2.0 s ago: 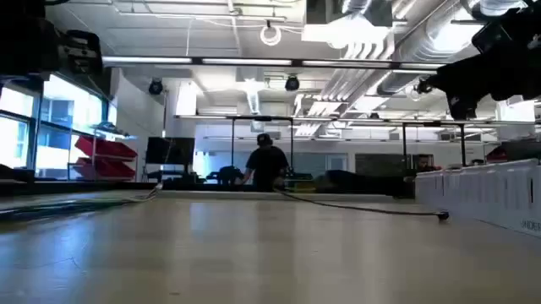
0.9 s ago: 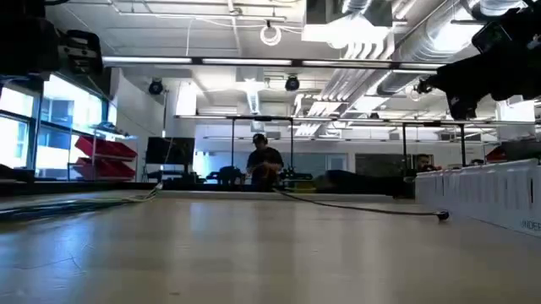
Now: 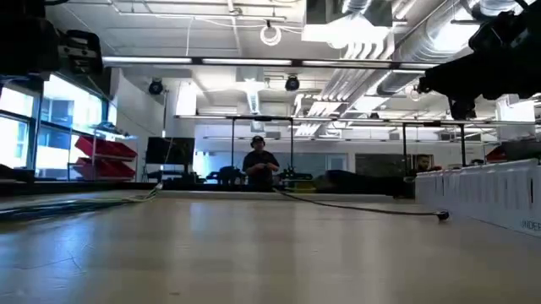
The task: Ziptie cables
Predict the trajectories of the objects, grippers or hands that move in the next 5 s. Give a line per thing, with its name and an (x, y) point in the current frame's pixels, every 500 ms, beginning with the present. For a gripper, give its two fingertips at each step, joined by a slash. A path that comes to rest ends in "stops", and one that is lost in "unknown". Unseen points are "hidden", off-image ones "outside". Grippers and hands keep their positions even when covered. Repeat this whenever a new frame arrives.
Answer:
black zip tie: (362, 209) (362, 209) (362, 209) (362, 209) (365, 209) (372, 225) (382, 251) stops
white slotted cable duct: (484, 194) (484, 194) (484, 194) (484, 194) (484, 194) (484, 194) (484, 194) (484, 194) (469, 191) (396, 177) (324, 163)
right gripper: (423, 79)/(417, 89) (424, 47)/(418, 61) (411, 65)/(405, 79) (374, 161)/(369, 153) (372, 212)/(373, 207) (379, 209)/(378, 206) (403, 171)/(397, 168) (436, 85)/(418, 82) (507, 147)/(446, 146) (417, 146)/(380, 144) (327, 145)/(313, 142)

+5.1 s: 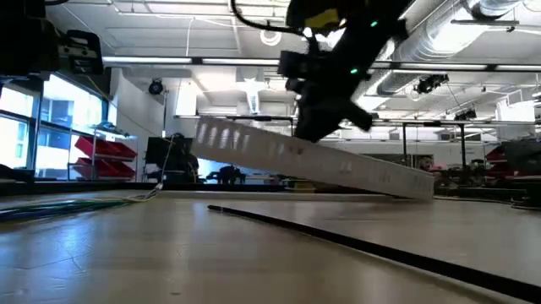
white slotted cable duct: (309, 160) (324, 183) (312, 186) stops
left gripper: outside outside outside outside outside outside outside (165, 79)/(156, 78) (175, 142)/(160, 140) (172, 178)/(155, 177) (166, 187)/(151, 187)
right gripper: (309, 144)/(299, 141) (285, 174)/(276, 180) (292, 182)/(276, 182) (312, 141)/(269, 139) (251, 101)/(246, 97) (260, 95)/(254, 90) (340, 82)/(329, 75) (391, 97)/(377, 88) (383, 91)/(373, 84) (380, 89)/(372, 82) (381, 87)/(374, 80)

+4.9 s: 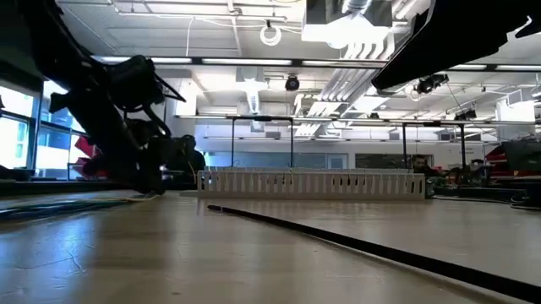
multicolored cable bundle: (72, 206) (83, 205) (142, 207) (178, 206) (178, 206) (176, 203) (218, 187) (247, 211) (255, 214) stops
left gripper: (161, 193)/(145, 193) (184, 161)/(176, 161) (245, 27)/(238, 30) (334, 102)/(326, 104) (314, 207)/(306, 203) (302, 199)/(297, 198) (390, 83)/(383, 85) (410, 133)/(394, 142) (254, 92)/(249, 93) (183, 161)/(178, 160) (219, 196)/(204, 197)
right gripper: (380, 89)/(372, 82) (389, 79)/(382, 73) (427, 50)/(420, 42) (429, 57)/(423, 50) (429, 57)/(423, 50) (411, 71)/(405, 63) outside outside (450, 11)/(445, 4) (432, 56)/(425, 35) (424, 59)/(415, 40)

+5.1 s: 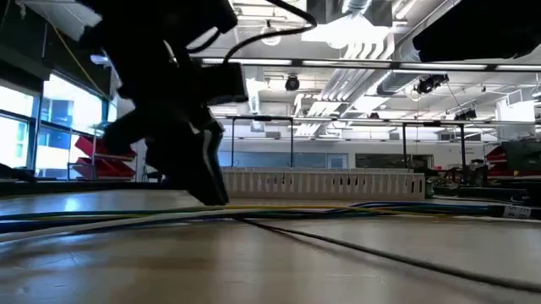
black zip tie: (389, 255) (393, 258) (405, 254) (418, 250) (424, 250) (408, 261) (362, 246) (350, 178) (348, 160) (349, 155) (350, 149)
left gripper: (226, 203)/(210, 204) (301, 206)/(292, 206) (291, 173)/(283, 175) (282, 140)/(274, 144) (272, 117)/(265, 122) (260, 132)/(254, 138) (263, 128)/(256, 135) (266, 121)/(260, 127) (297, 124)/(291, 129) (335, 130)/(328, 133) (369, 115)/(359, 121)
right gripper: (423, 60)/(413, 41) (423, 60)/(413, 41) (461, 129)/(402, 100) (499, 197)/(390, 158) (520, 258)/(381, 214) (473, 285)/(383, 262) (382, 293)/(362, 286) (347, 158)/(339, 148) (343, 122)/(338, 111) (347, 111)/(342, 99) (349, 99)/(344, 87)

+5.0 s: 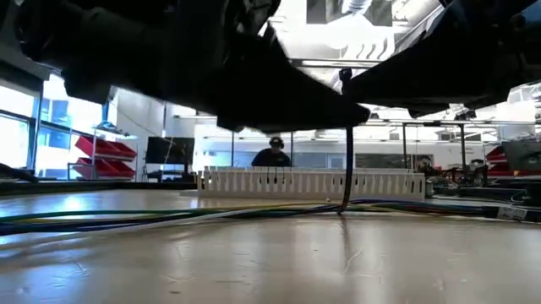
black zip tie: (350, 149) (353, 144) (354, 138) (353, 129) (349, 123) (346, 125) (346, 125) (346, 125) (348, 128) (353, 130) (357, 124)
left gripper: (369, 115)/(359, 121) (369, 111)/(363, 117) (364, 126)/(359, 132) (359, 140)/(354, 146) (352, 153)/(348, 160) (349, 159)/(344, 166) (349, 160)/(344, 167) (349, 160)/(344, 167) (351, 156)/(347, 163) (355, 149)/(351, 156) (358, 141)/(354, 149)
right gripper: (349, 99)/(344, 87) (359, 89)/(355, 76) (353, 65)/(347, 52) (349, 150)/(337, 142) (342, 201)/(328, 195) (340, 134)/(330, 129) (344, 51)/(334, 45) (352, 22)/(340, 14) (358, 27)/(348, 18) (359, 36)/(352, 27) (357, 26)/(350, 19)

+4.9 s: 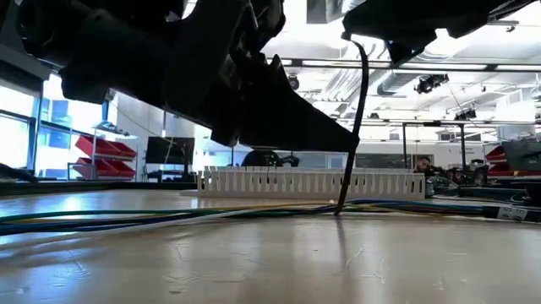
black zip tie: (358, 125) (355, 118) (355, 118) (355, 118) (353, 118) (357, 117) (360, 112) (361, 109) (361, 111) (361, 117) (361, 122)
left gripper: (358, 141)/(354, 149) (358, 141)/(353, 149) (360, 138)/(354, 144) (362, 134)/(355, 139) (378, 92)/(362, 105) (380, 64)/(370, 76) (377, 66)/(371, 75) (377, 67)/(371, 76) (376, 69)/(370, 78) (375, 71)/(369, 80) (374, 73)/(368, 82)
right gripper: (350, 33)/(343, 24) (386, 0)/(377, 0) (373, 19)/(364, 13) (360, 38)/(352, 27) (355, 44)/(346, 33) (358, 43)/(350, 33) (364, 26)/(354, 20) (370, 7)/(361, 6) (371, 16)/(363, 14) (369, 43)/(361, 37) (366, 69)/(359, 60)

